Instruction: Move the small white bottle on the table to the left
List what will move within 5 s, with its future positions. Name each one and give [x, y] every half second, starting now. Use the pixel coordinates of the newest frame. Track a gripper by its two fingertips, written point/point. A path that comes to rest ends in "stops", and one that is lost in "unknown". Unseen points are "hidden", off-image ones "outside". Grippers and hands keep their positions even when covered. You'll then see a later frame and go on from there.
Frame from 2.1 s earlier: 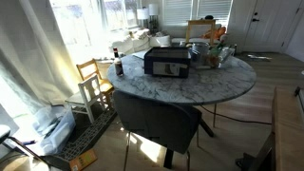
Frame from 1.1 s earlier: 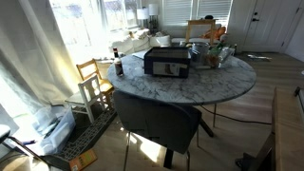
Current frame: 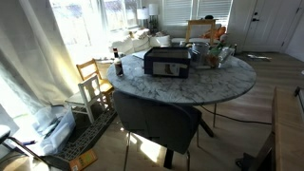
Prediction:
gripper: outside outside outside [232, 13]/[223, 10] [231, 30]/[223, 27] [230, 32]/[222, 29] [229, 41]/[220, 39] [225, 49]/[217, 47] [221, 51]/[213, 49] [219, 55]/[210, 53] [215, 57]/[211, 56]

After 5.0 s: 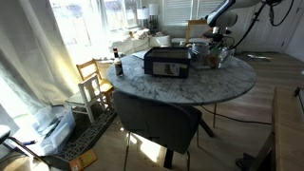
small white bottle: [211, 52] [211, 51] [210, 47] [208, 40] [207, 36] [209, 34] [210, 33] [208, 38] [200, 46] [196, 58] [191, 77]
gripper: [215, 57]/[211, 56] [214, 56]/[211, 55] [214, 49]/[211, 48] [212, 38]/[208, 37] [211, 32]/[207, 32] [211, 28]/[207, 27] [213, 29]/[208, 29] [210, 32]/[205, 33] [204, 43]/[199, 44] [205, 55]/[200, 57] [192, 75]/[188, 78]

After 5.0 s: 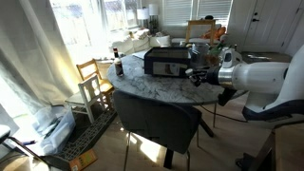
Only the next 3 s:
small white bottle: [191, 77] [183, 78] [177, 79] [172, 80] [171, 79] [173, 79] [174, 79]
gripper: [192, 75]/[188, 78] [184, 77]/[180, 80] [177, 77]/[173, 79] [173, 78]/[170, 81] [172, 78]/[168, 82] [179, 80]/[173, 90] [189, 78]/[182, 89]

